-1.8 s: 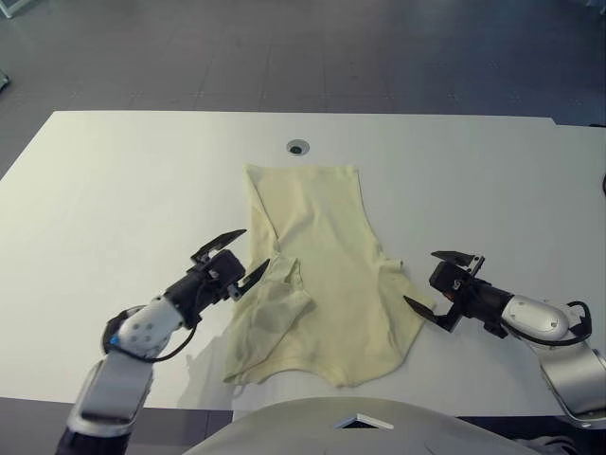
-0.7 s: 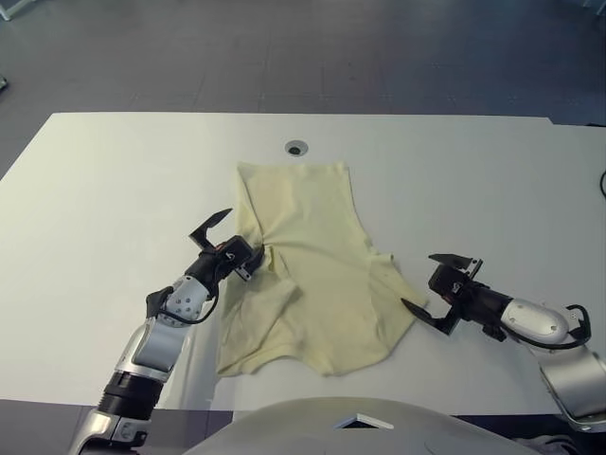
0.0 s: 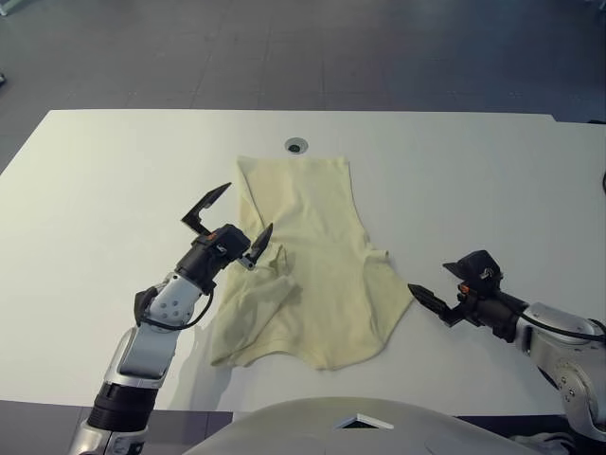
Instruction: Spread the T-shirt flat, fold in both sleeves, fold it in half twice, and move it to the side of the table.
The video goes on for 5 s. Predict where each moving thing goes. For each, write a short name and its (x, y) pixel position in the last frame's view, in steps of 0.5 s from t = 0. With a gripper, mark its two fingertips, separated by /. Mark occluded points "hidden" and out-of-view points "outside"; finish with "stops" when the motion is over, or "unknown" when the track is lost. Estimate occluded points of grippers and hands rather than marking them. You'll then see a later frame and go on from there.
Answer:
left gripper: (232, 182)/(273, 223) (216, 181)/(263, 222) (208, 182)/(257, 222) (206, 186)/(255, 225) (211, 189)/(257, 228) (213, 195)/(257, 234) (211, 203)/(254, 244) (208, 211)/(250, 253) (199, 254)/(226, 303) (202, 284)/(216, 338) (223, 294)/(227, 352)
right gripper: (442, 264)/(408, 283) (424, 286)/(407, 296) (409, 293)/(402, 297) (394, 282)/(388, 286) (363, 282)/(357, 286) (355, 277)/(346, 286) (369, 261)/(355, 280) (383, 245)/(364, 274) (374, 277)/(366, 323) (361, 298)/(361, 355) (344, 305)/(347, 362)

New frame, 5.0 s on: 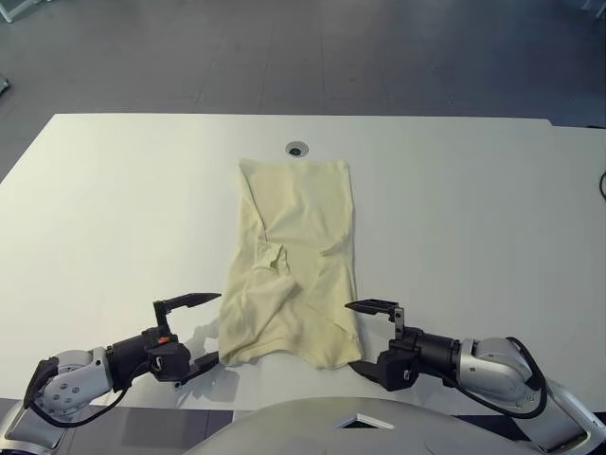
pale yellow T-shirt: (294, 267) (294, 268) (294, 268) (295, 268) (299, 272) (307, 281) (317, 291) (328, 309) (333, 324) (331, 319) (330, 306)
left gripper: (223, 294)/(227, 352) (232, 309)/(236, 356) (242, 329)/(243, 359) (246, 340)/(242, 354) (243, 340)/(238, 350) (246, 335)/(240, 346) (247, 330)/(240, 342) (237, 330)/(229, 345) (232, 348)/(219, 367) (245, 330)/(233, 347) (262, 267)/(261, 279)
right gripper: (344, 305)/(347, 362) (346, 313)/(349, 357) (351, 327)/(356, 352) (354, 337)/(361, 348) (364, 338)/(370, 349) (383, 339)/(391, 351) (403, 341)/(412, 355) (429, 358)/(432, 377) (451, 366)/(447, 391) (449, 315)/(440, 336) (427, 260)/(416, 274)

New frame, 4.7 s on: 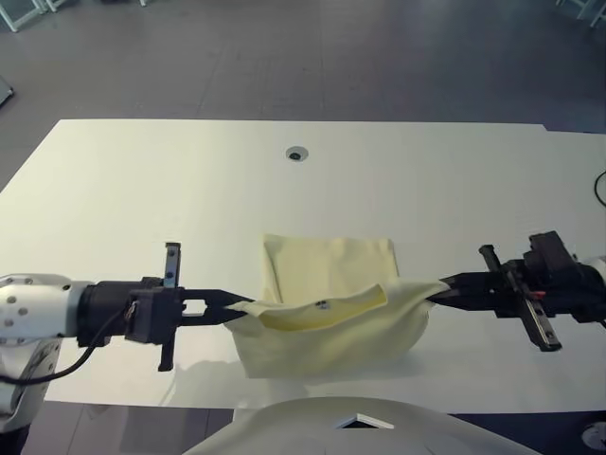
pale yellow T-shirt: (329, 313) (331, 301) (331, 291) (332, 291) (332, 292) (332, 294) (332, 296) (331, 294) (332, 287) (332, 284) (333, 281)
left gripper: (257, 301)/(248, 313) (265, 245)/(269, 256) (271, 222)/(278, 232) (272, 198)/(280, 219) (273, 174)/(282, 207) (284, 238)/(290, 259) (295, 302)/(298, 312) (301, 330)/(303, 337) (298, 303)/(300, 322) (285, 279)/(287, 315) (273, 255)/(275, 308)
right gripper: (437, 281)/(426, 299) (419, 246)/(410, 258) (414, 226)/(403, 236) (409, 218)/(400, 229) (403, 210)/(397, 223) (394, 220)/(389, 228) (384, 229)/(382, 234) (380, 229)/(380, 232) (384, 220)/(384, 223) (387, 230)/(387, 233) (390, 241)/(389, 244)

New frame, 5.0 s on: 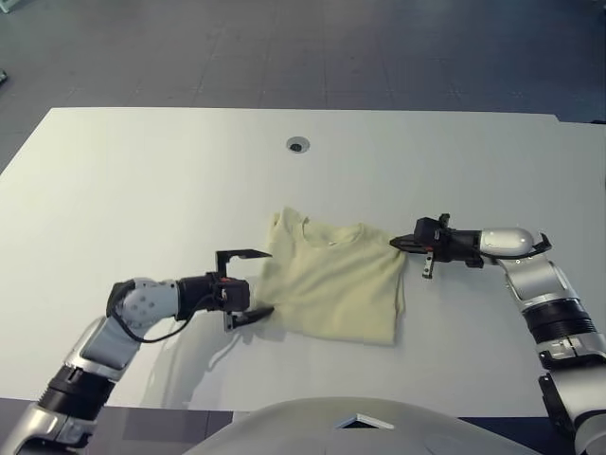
pale yellow T-shirt: (333, 281) (329, 276) (327, 282) (334, 282) (334, 282) (334, 282) (334, 282) (333, 282) (333, 282) (334, 283) (335, 296)
left gripper: (273, 255)/(275, 308) (267, 211)/(258, 256) (300, 210)/(276, 236) (307, 206)/(288, 227) (282, 176)/(280, 217) (279, 237)/(274, 282) (280, 284)/(274, 333) (289, 282)/(283, 330) (291, 303)/(285, 329) (291, 317)/(287, 325) (285, 332)/(281, 337)
right gripper: (390, 241)/(389, 244) (404, 291)/(405, 294) (378, 341)/(379, 344) (368, 332)/(369, 337) (391, 302)/(392, 318) (398, 297)/(403, 335) (400, 289)/(408, 348) (383, 285)/(395, 340) (381, 318)/(388, 346) (384, 328)/(393, 339) (396, 336)/(400, 352)

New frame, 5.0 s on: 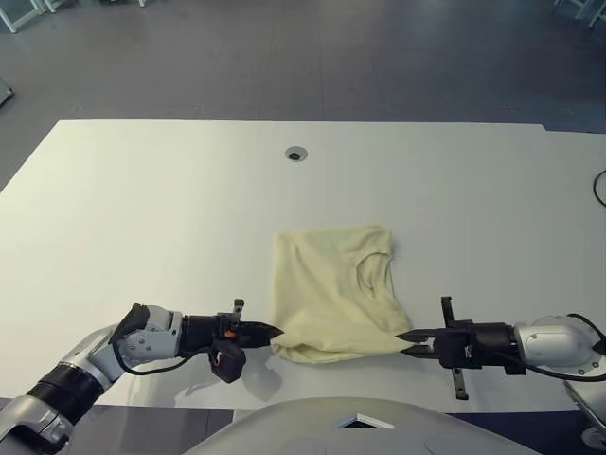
pale yellow T-shirt: (335, 296) (335, 317) (335, 331) (334, 332) (337, 321) (340, 309) (341, 307) stops
left gripper: (285, 332)/(281, 337) (276, 352)/(271, 360) (266, 356)/(259, 367) (257, 349)/(250, 360) (262, 317)/(259, 329) (271, 281)/(271, 296) (273, 228)/(282, 253) (304, 232)/(314, 263) (301, 275)/(306, 286) (302, 273)/(305, 282) (294, 258)/(302, 287)
right gripper: (396, 336)/(400, 352) (410, 354)/(412, 371) (423, 355)/(420, 377) (428, 333)/(423, 357) (414, 296)/(407, 318) (397, 260)/(388, 280) (397, 221)/(391, 239) (379, 239)/(378, 254) (378, 271)/(376, 275) (380, 267)/(380, 270) (375, 246)/(374, 248)

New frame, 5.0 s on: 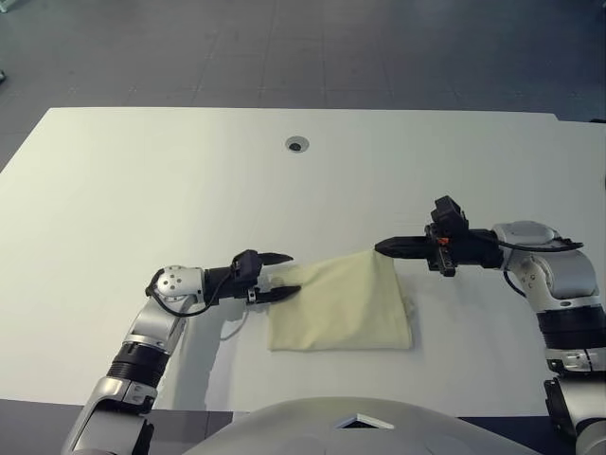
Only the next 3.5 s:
pale yellow T-shirt: (341, 304) (341, 309) (342, 306) (349, 291) (387, 262) (459, 218) (479, 208) (481, 208)
left gripper: (294, 258)/(302, 287) (286, 224)/(302, 276) (267, 210)/(292, 267) (264, 219)/(291, 278) (263, 223)/(292, 280) (264, 219)/(295, 273) (268, 227)/(301, 279) (274, 223)/(318, 270)
right gripper: (375, 246)/(374, 248) (382, 241)/(380, 252) (371, 238)/(371, 254) (352, 247)/(351, 259) (379, 237)/(387, 245) (458, 203)/(487, 209) (483, 195)/(519, 202) (494, 153)/(553, 164)

